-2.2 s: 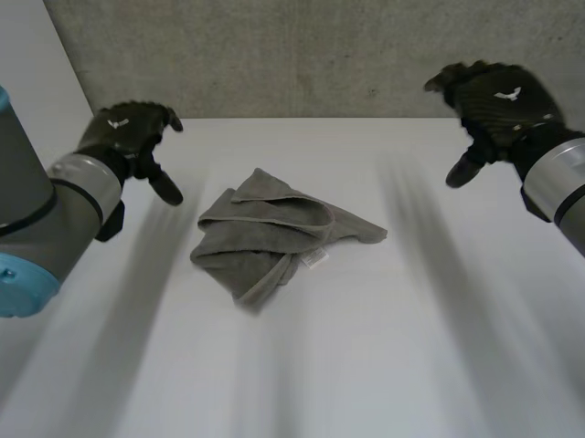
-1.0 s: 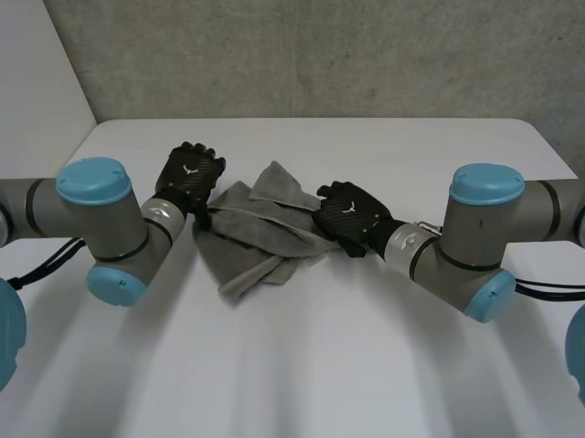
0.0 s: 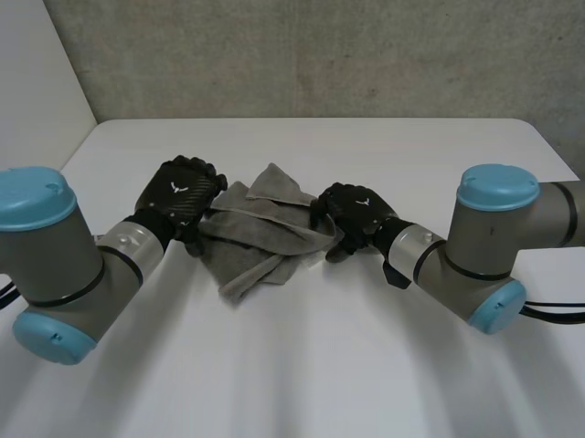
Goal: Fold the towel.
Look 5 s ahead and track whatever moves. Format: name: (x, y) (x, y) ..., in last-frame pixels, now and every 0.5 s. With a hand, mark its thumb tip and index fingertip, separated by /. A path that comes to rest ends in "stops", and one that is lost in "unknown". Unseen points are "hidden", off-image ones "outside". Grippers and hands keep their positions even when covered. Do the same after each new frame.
gray towel: (267, 230) (278, 232) (304, 253) (309, 262) (300, 263) (293, 267) (297, 277) (298, 277) (298, 272) (303, 270) (312, 274)
left hand: (197, 252)/(224, 187) (208, 261)/(230, 193) (229, 261)/(249, 200) (216, 265)/(234, 213) (180, 273)/(197, 231) (152, 279)/(168, 246) (158, 295)/(173, 267) (155, 300)/(169, 273) (151, 299)/(165, 273) stops
right hand: (331, 257)/(314, 224) (354, 267)/(338, 248) (409, 298)/(386, 279) (423, 307)/(400, 289) (412, 301)/(389, 286) (412, 317)/(383, 298) (407, 337)/(343, 304) (388, 329)/(344, 306) (416, 312)/(394, 292) (447, 308)/(428, 284) (467, 321)/(437, 288)

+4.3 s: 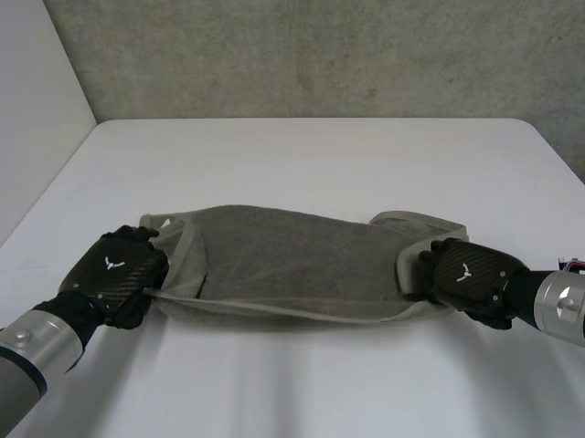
gray towel: (298, 268) (308, 272) (317, 276) (322, 278) (323, 280) (321, 277) (319, 274) (317, 269) (316, 276) (318, 277) (315, 270)
left hand: (150, 297)/(164, 274) (150, 298)/(164, 274) (151, 298)/(164, 274) (152, 299)/(165, 275) (153, 301)/(167, 277) (154, 301)/(168, 277) (154, 300)/(168, 277) (155, 288)/(169, 268) (167, 295)/(180, 276) (164, 298)/(176, 276) (156, 278)/(163, 250)
right hand: (437, 302)/(424, 282) (457, 315)/(433, 286) (477, 328)/(441, 290) (495, 344)/(454, 302) (510, 363)/(471, 320) (512, 340)/(479, 304) (507, 299)/(483, 275) (502, 262)/(482, 243) (484, 287)/(462, 267) (493, 292)/(472, 274) (497, 281)/(476, 262)

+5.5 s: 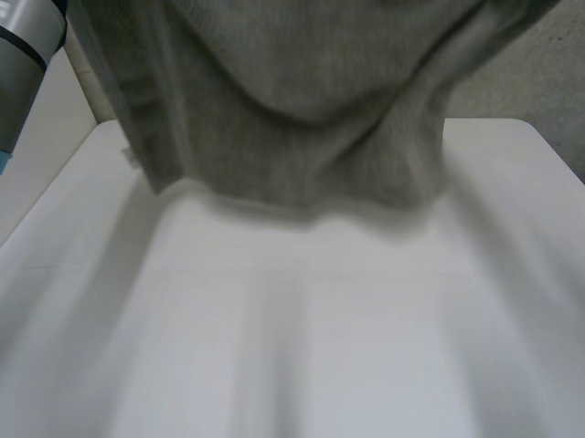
gray towel: (296, 84) (320, 221) (306, 183) (315, 180) (311, 150) (315, 236) (313, 248) (313, 254) stops
left hand: outside (138, 201)/(146, 187) (71, 124)/(80, 109) (132, 113)/(139, 100) (114, 94)/(120, 80) (115, 200)/(125, 187) (135, 215)/(147, 199) (159, 221)/(171, 205) (160, 244)/(182, 176) (152, 228)/(169, 162) (159, 242)/(177, 187)
right hand: outside (478, 216)/(465, 203) (540, 120)/(528, 99) (489, 119)/(477, 102) (499, 103)/(490, 87) (499, 204)/(488, 191) (477, 211)/(465, 195) (461, 215)/(446, 197) (478, 225)/(443, 161) (471, 248)/(436, 191) (458, 235)/(441, 203)

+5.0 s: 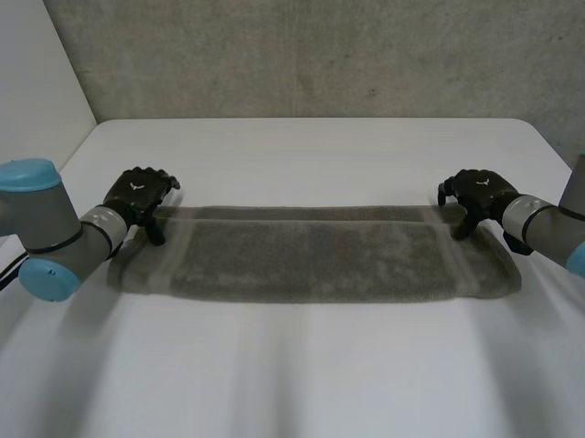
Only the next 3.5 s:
left hand: (159, 242)/(177, 187) (159, 233)/(169, 206) (152, 226)/(161, 204) (143, 218)/(153, 197) (150, 229)/(164, 197) (153, 222)/(166, 204) (152, 220)/(163, 201) (150, 248)/(164, 223)
right hand: (458, 235)/(441, 203) (459, 229)/(445, 216) (458, 212)/(446, 201) (458, 191)/(447, 180) (447, 210)/(433, 185) (462, 230)/(434, 169) (489, 259)/(460, 194) (489, 295)/(456, 225)

